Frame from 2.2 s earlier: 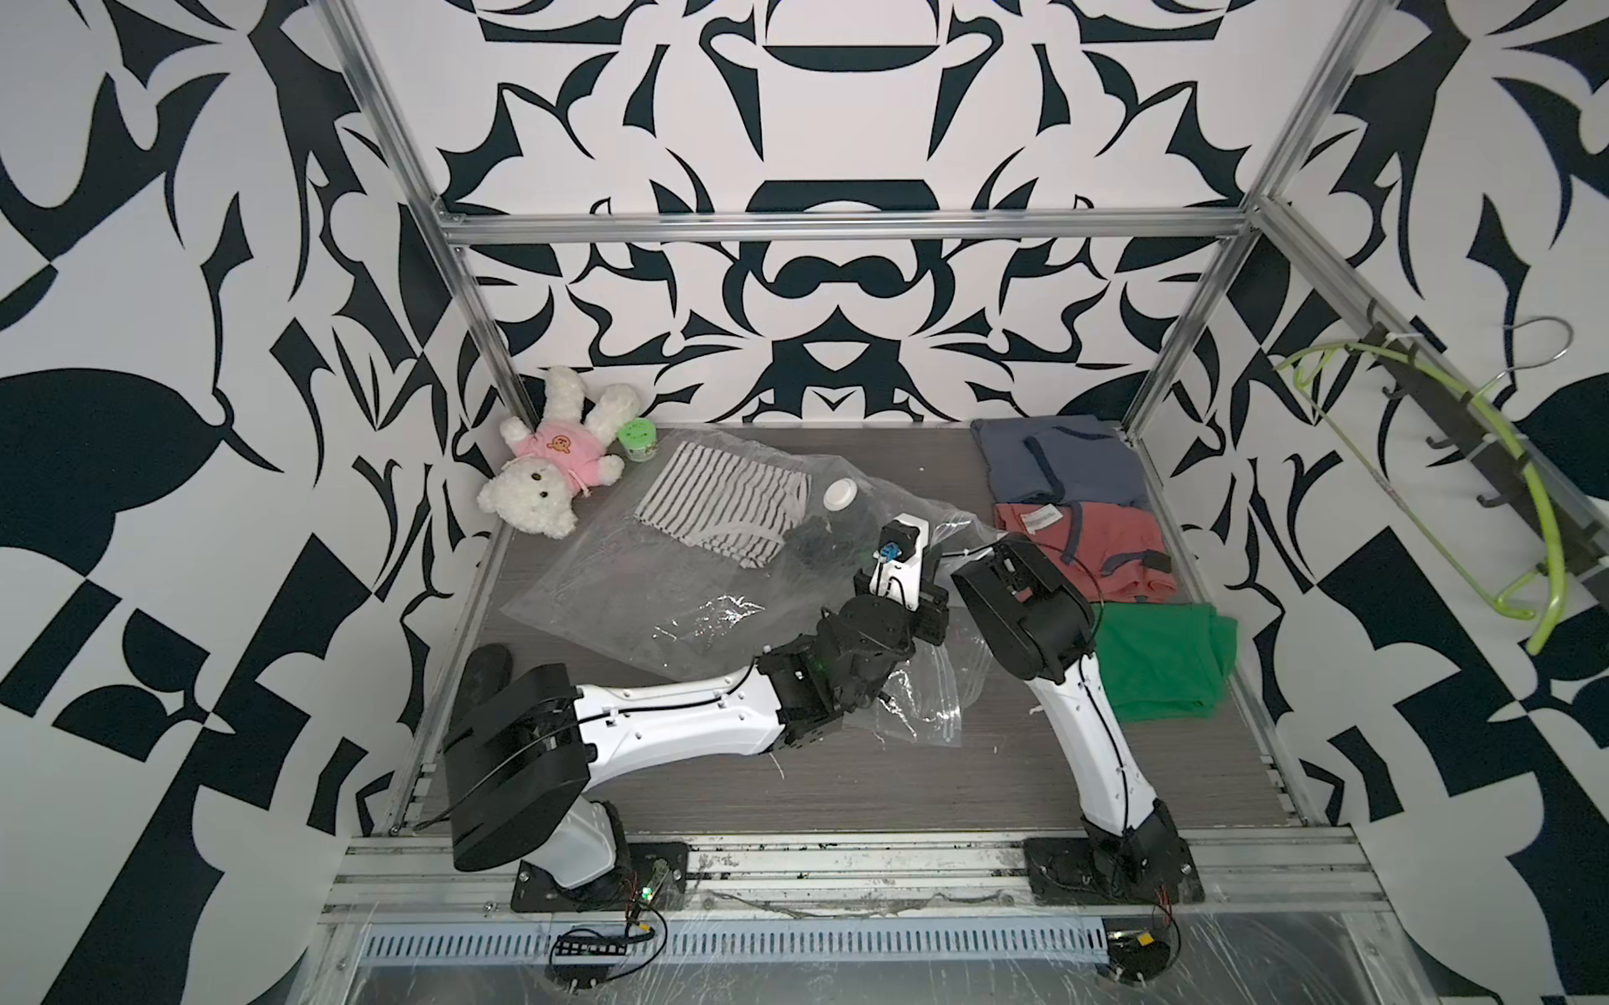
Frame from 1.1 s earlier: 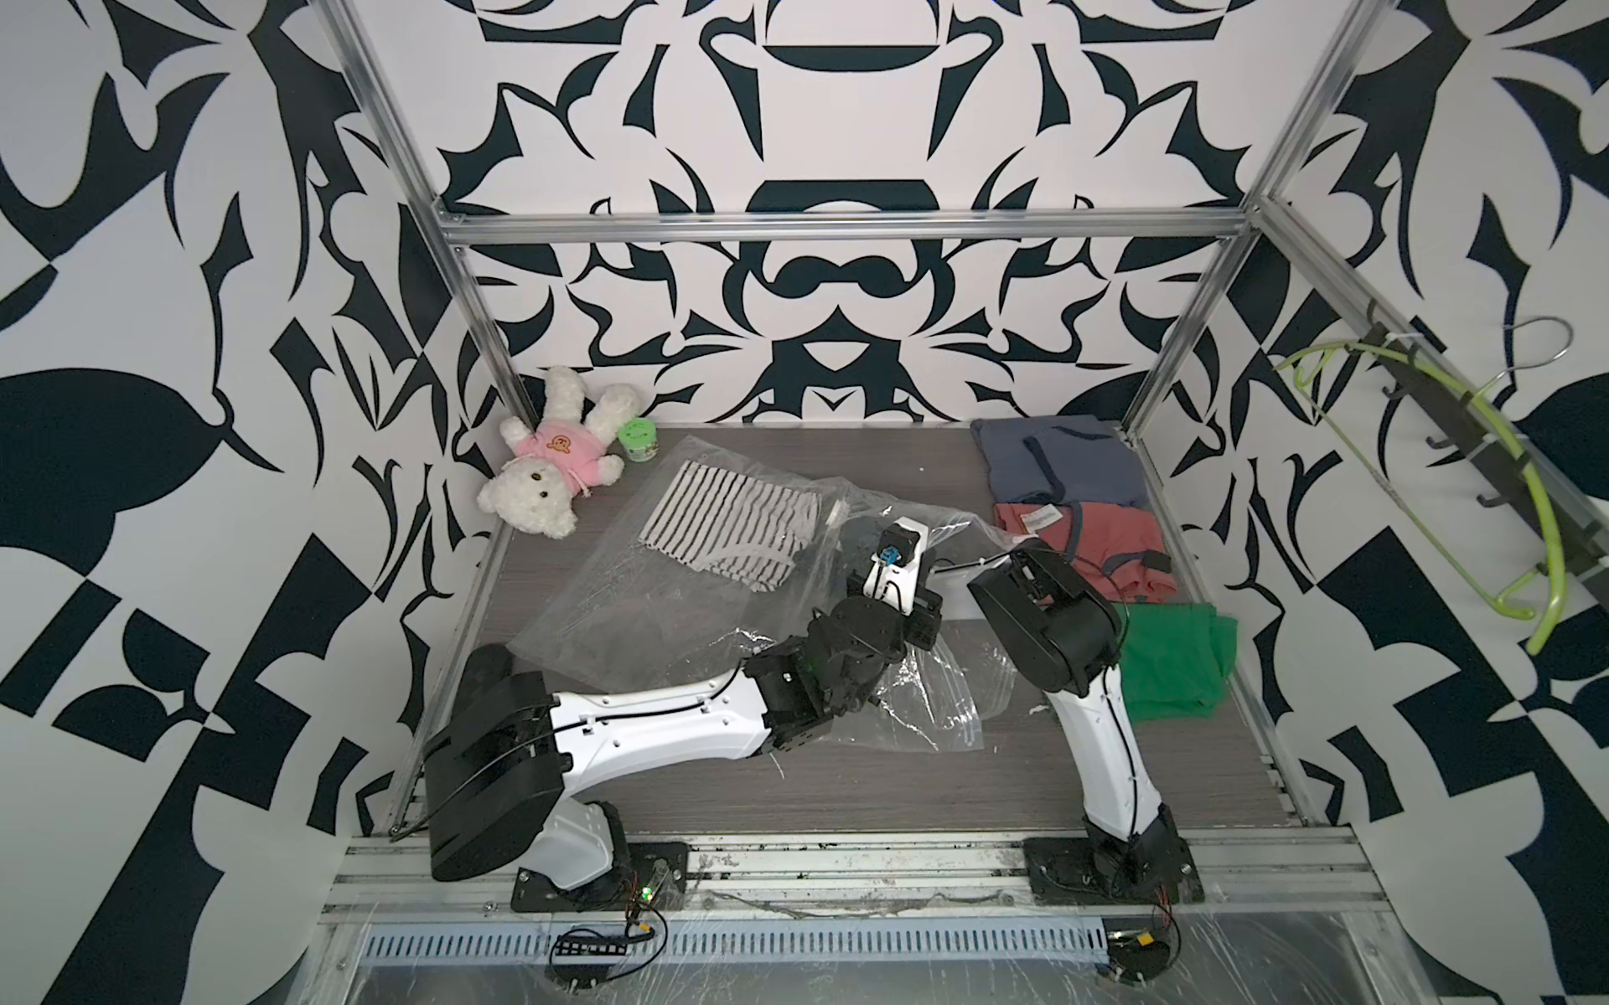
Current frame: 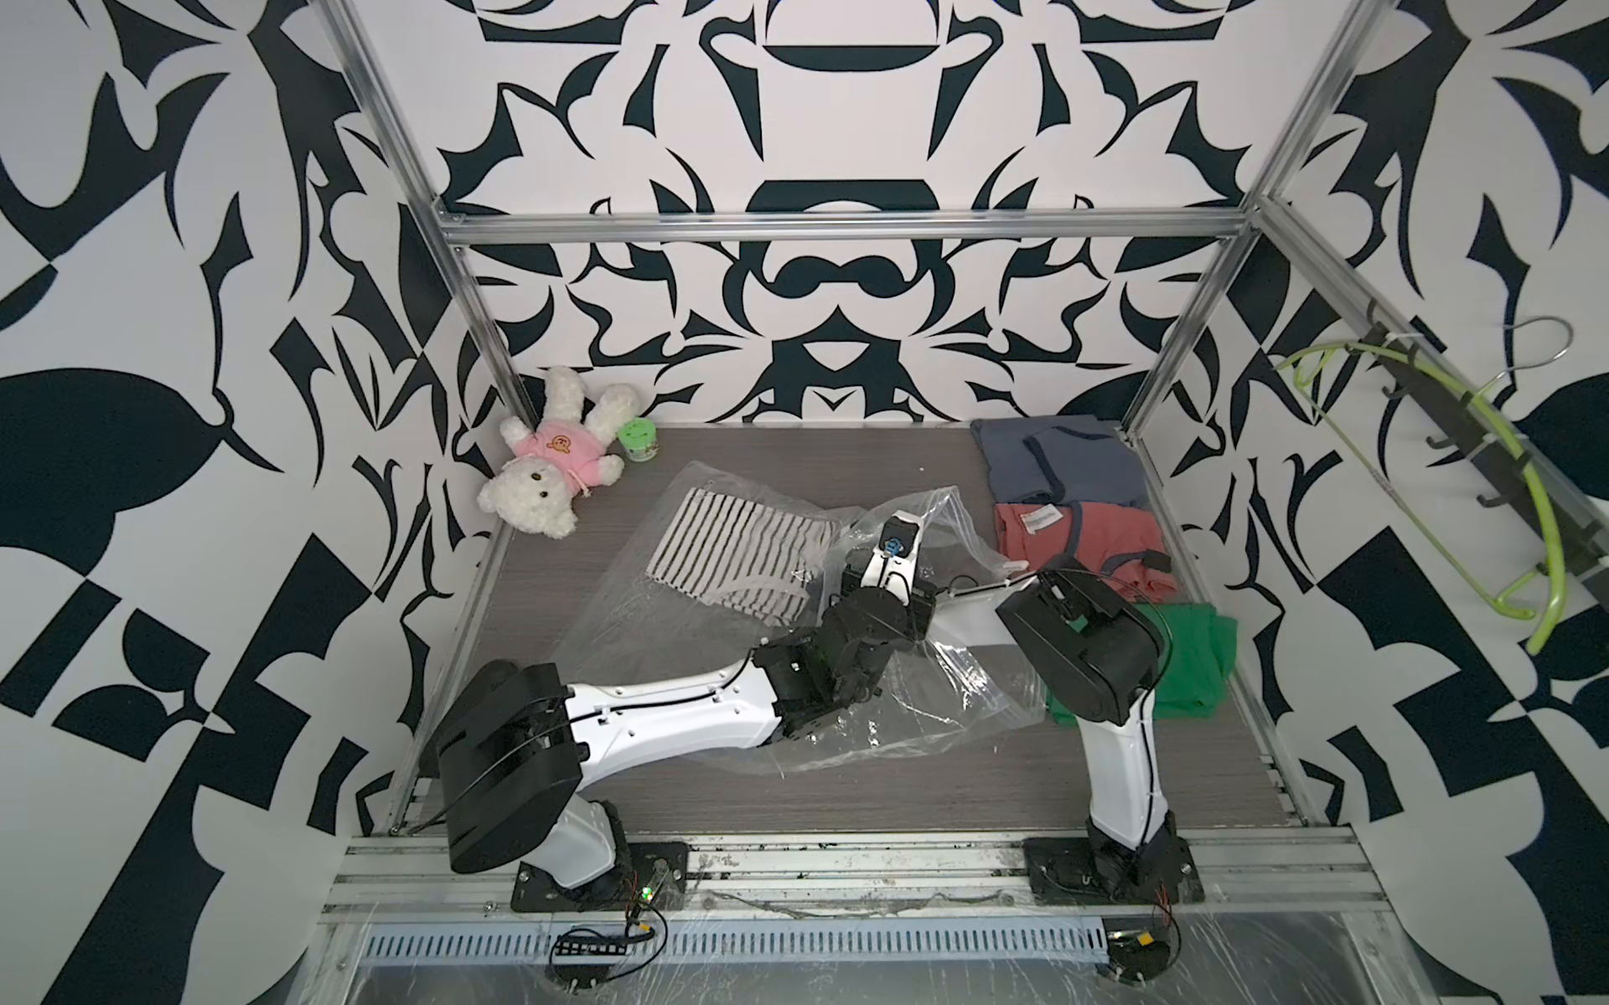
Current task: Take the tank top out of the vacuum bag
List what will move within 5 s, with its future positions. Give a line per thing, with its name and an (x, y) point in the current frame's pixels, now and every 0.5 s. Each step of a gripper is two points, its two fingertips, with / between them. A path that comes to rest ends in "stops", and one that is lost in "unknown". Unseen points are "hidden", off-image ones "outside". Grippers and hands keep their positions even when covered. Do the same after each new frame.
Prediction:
black-and-white striped tank top: (744, 553) (740, 544) (742, 524) (742, 535) (759, 534) (747, 543) (718, 561) (731, 555) (720, 551) (711, 548) (705, 547)
robot's left gripper: (914, 545)/(915, 546) (910, 537)/(912, 537) (903, 518)/(904, 518) (896, 523)/(897, 523) (888, 521)/(889, 521) (888, 524)/(889, 524) (887, 525)/(889, 526) (888, 521)/(889, 522) (891, 520)/(892, 520) (914, 530)/(915, 531) (950, 544)/(951, 545)
robot's right gripper: (807, 588)/(808, 588) (795, 568)/(795, 568) (807, 535)/(807, 536) (805, 558)/(805, 558) (825, 550)/(825, 550) (825, 555)/(826, 555) (788, 574)/(789, 574) (798, 562)/(811, 572) (788, 561)/(800, 571) (775, 557)/(787, 568) (763, 551)/(781, 564)

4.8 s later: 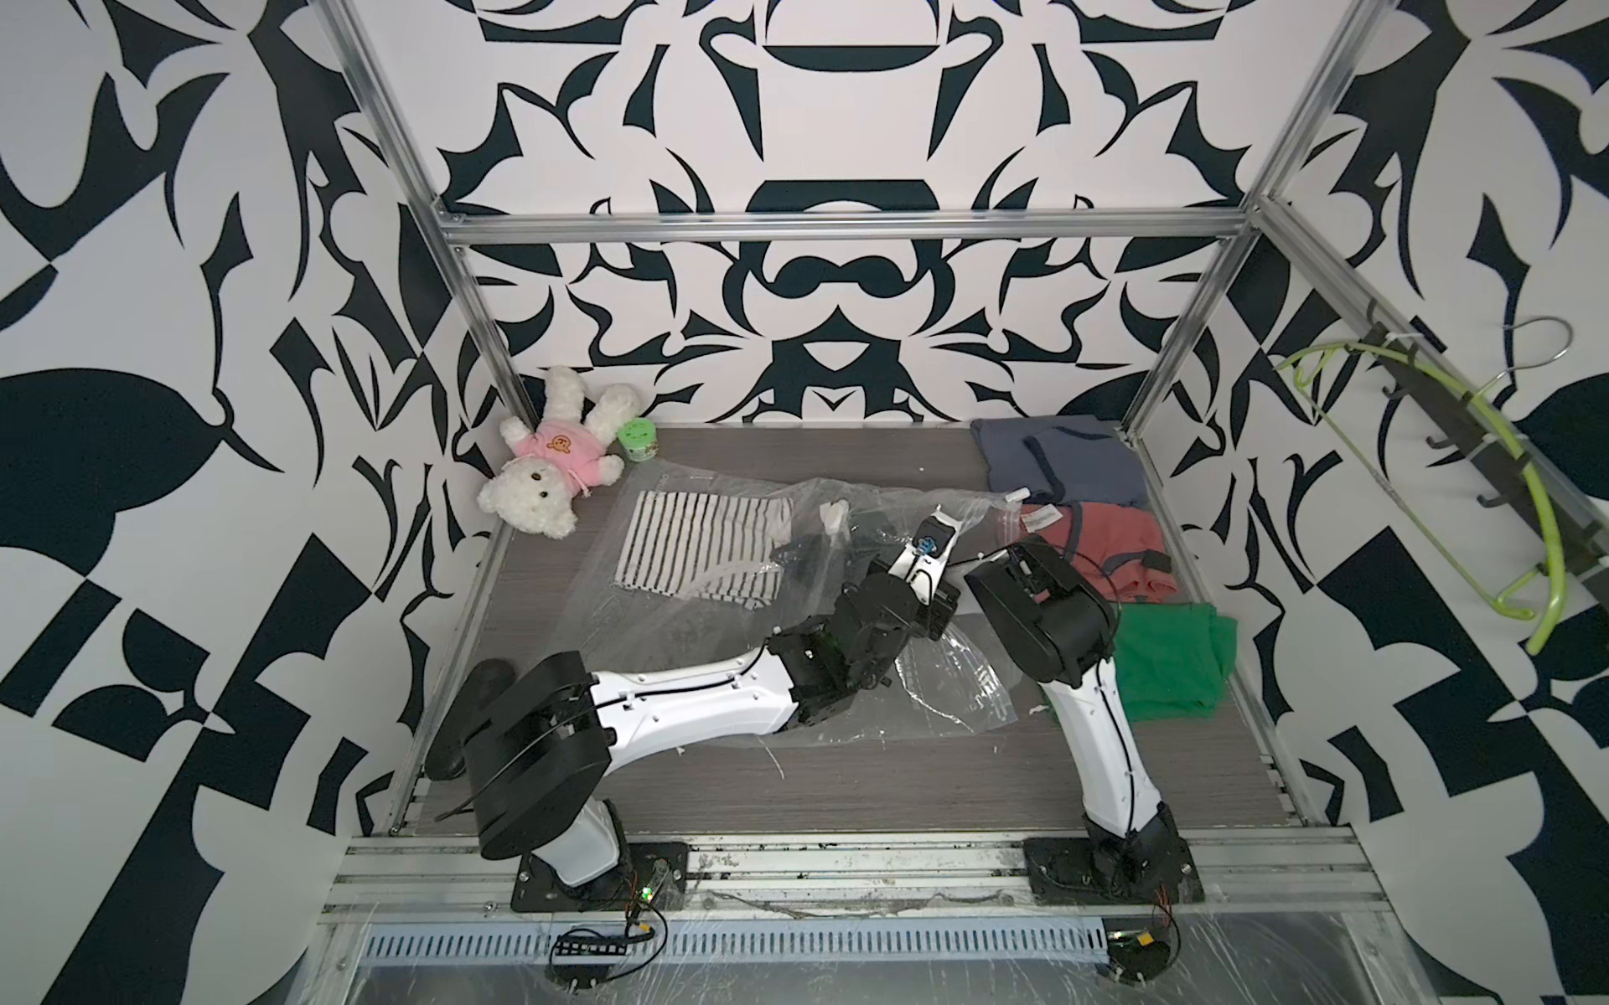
black-and-white striped tank top: (707, 548) (702, 546) (698, 543) (701, 548) (707, 556) (713, 564) (725, 570) (739, 575) (752, 580) (767, 583) (782, 585)
robot's left gripper: (946, 548)/(948, 548) (951, 541)/(952, 542) (945, 539)/(946, 539) (943, 530)/(944, 531) (937, 527)/(938, 527) (932, 531)/(933, 531) (923, 534)/(924, 534) (920, 538)/(921, 539) (910, 536)/(912, 536) stops
robot's right gripper: (769, 557)/(782, 569) (768, 552)/(777, 560) (758, 535)/(770, 547) (767, 543)/(767, 543) (766, 552)/(767, 553) (779, 568)/(780, 569) (798, 570)/(798, 570) (812, 585)/(813, 586) (834, 592)/(835, 592) (843, 579)/(843, 580) (858, 588)/(859, 589)

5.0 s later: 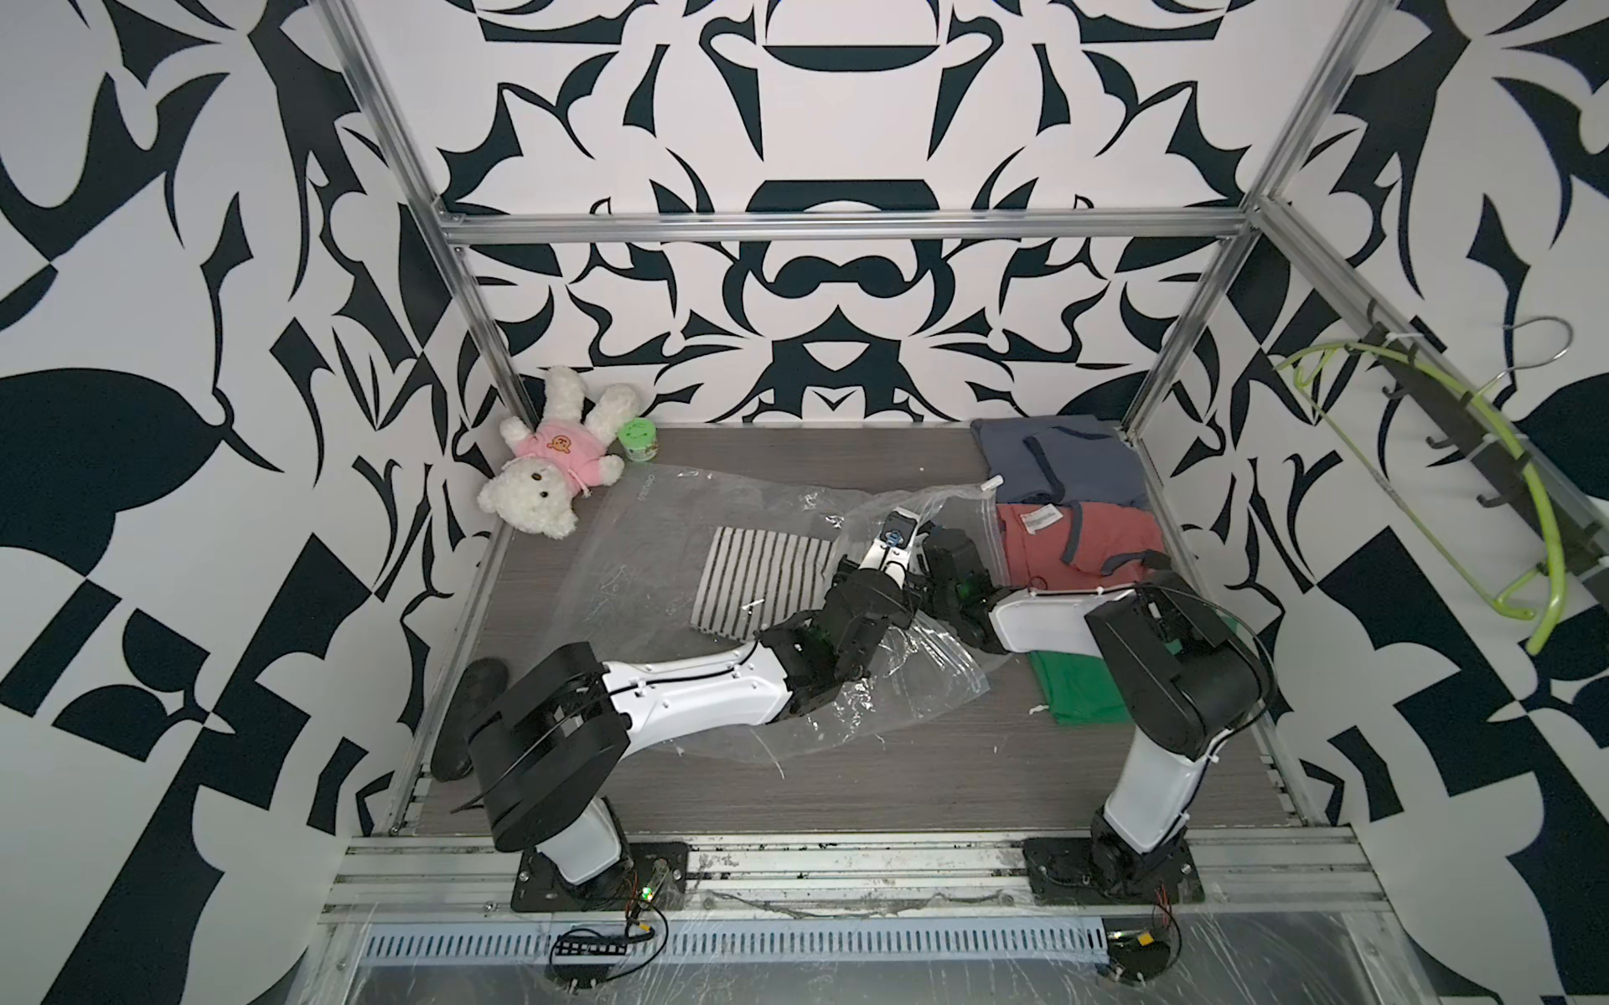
black-and-white striped tank top: (782, 585) (798, 589) (813, 592) (836, 599) (858, 600) (887, 588) (907, 592) (932, 600) (948, 606) stops
robot's right gripper: (858, 588)/(859, 589) (876, 583)/(877, 584) (893, 600)/(894, 601) (913, 610)/(914, 611) (936, 600)/(937, 600) (950, 574)/(951, 575) (976, 583)/(977, 584) (1013, 587)/(1015, 588) (1011, 599)/(1032, 614) (1007, 597)/(1040, 618) (997, 595)/(1028, 614)

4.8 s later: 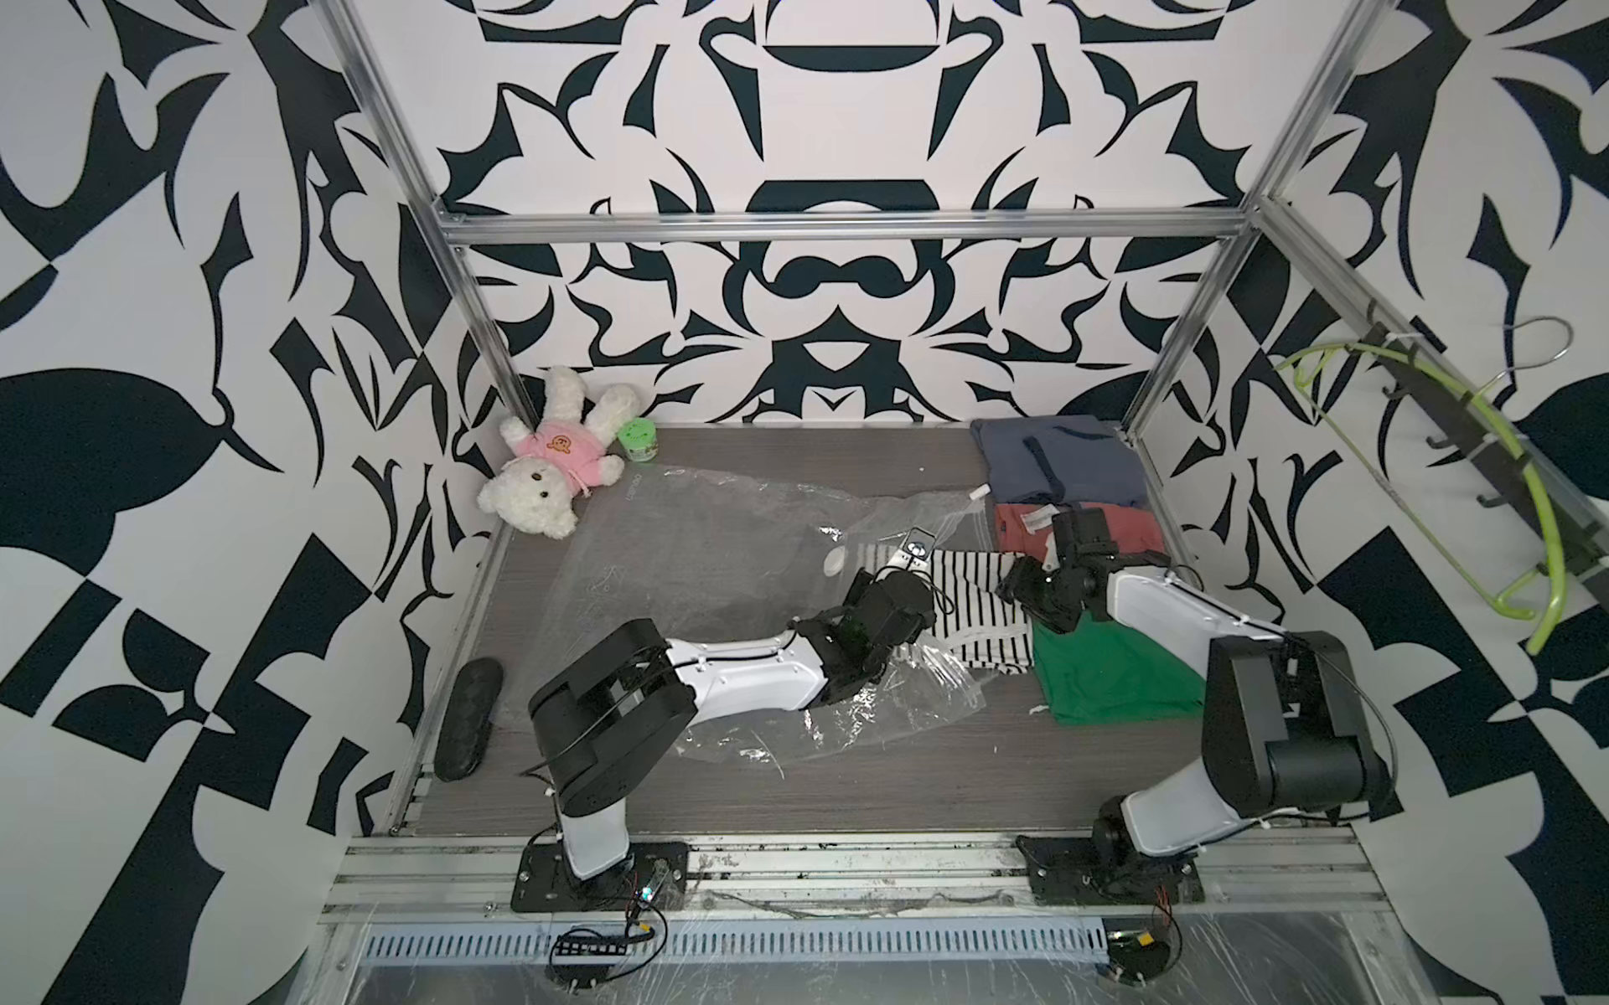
black-and-white striped tank top: (945, 606) (943, 606) (940, 606) (937, 606) (935, 604) (932, 601) (949, 598) (979, 594) (1007, 558) (1033, 515) (1059, 457)
robot's right gripper: (997, 591)/(1027, 610) (1004, 591)/(1038, 611) (1002, 595)/(1025, 608) (992, 594)/(1023, 605) (993, 598)/(1025, 609) (1000, 600)/(1001, 600) (1011, 575)/(1012, 575) (1031, 552)/(1033, 553) (1058, 498)/(1059, 498) (1072, 455)/(1073, 455) (1105, 397)/(1106, 397)

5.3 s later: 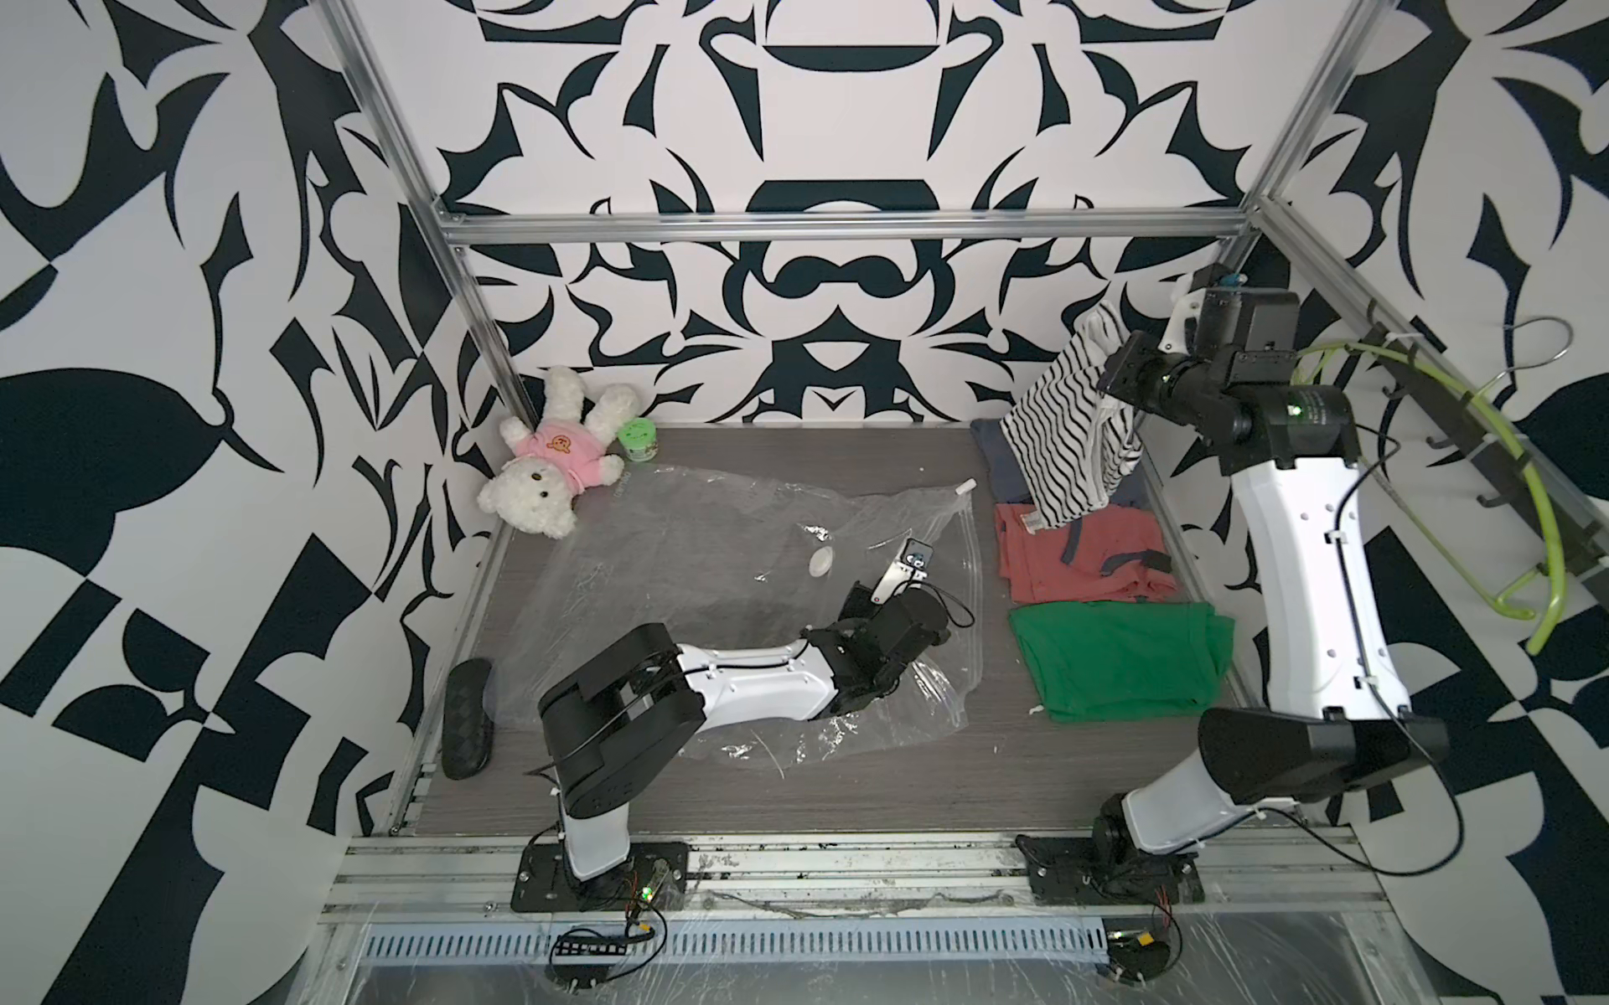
black-and-white striped tank top: (1074, 422) (974, 426) (882, 429) (894, 461) (900, 470) (903, 469) (907, 468) stops
clear plastic vacuum bag: (744, 618) (757, 629) (773, 646) stops
robot's left gripper: (892, 578)/(893, 578) (948, 611)/(949, 612) (917, 589)/(976, 632) (822, 532)/(899, 553) (762, 552)/(834, 559) (759, 558)/(829, 565) (758, 559)/(828, 564) (757, 560)/(827, 566) (750, 552)/(819, 555) (647, 531)/(718, 515) (550, 620)/(614, 594)
robot's right gripper: (1108, 362)/(1110, 362) (987, 360)/(988, 361) (900, 370)/(901, 371) (929, 418)/(930, 419) (954, 449)/(955, 450) (982, 457)/(983, 458) (955, 443)/(956, 444) (960, 450)/(961, 451) (978, 423)/(1012, 442) (1041, 429)/(1093, 450) (1045, 582)/(1110, 590)

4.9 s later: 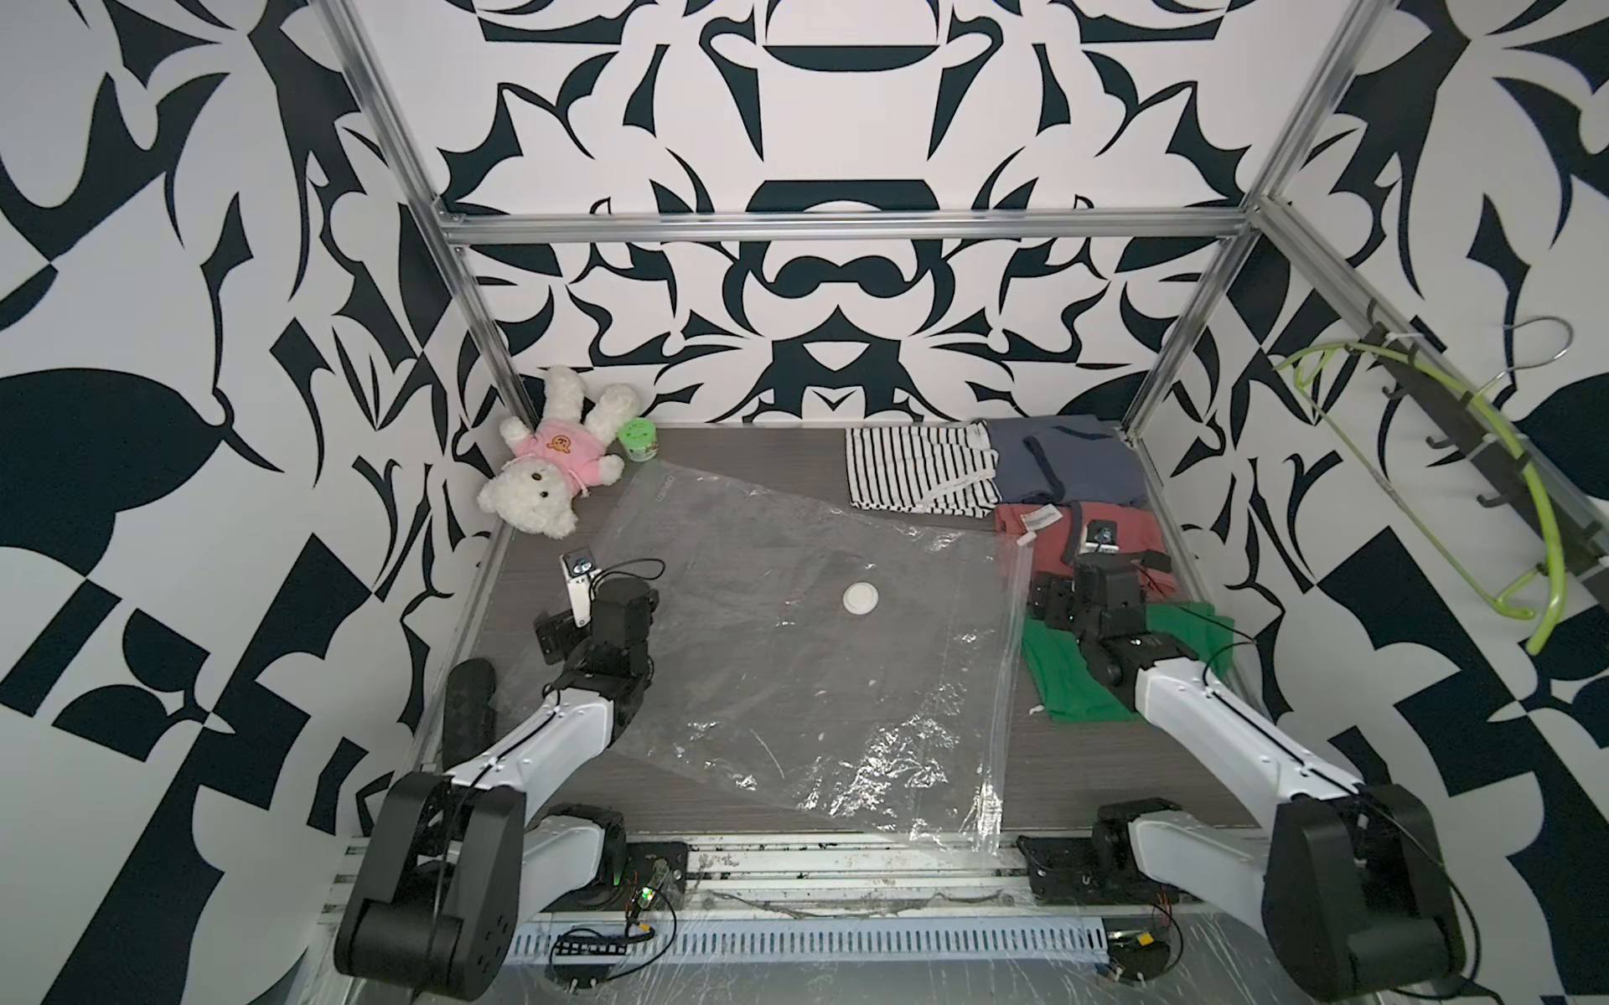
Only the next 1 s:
robot's left gripper: (549, 611)/(614, 586) (587, 603)/(650, 590) (582, 565)/(644, 553)

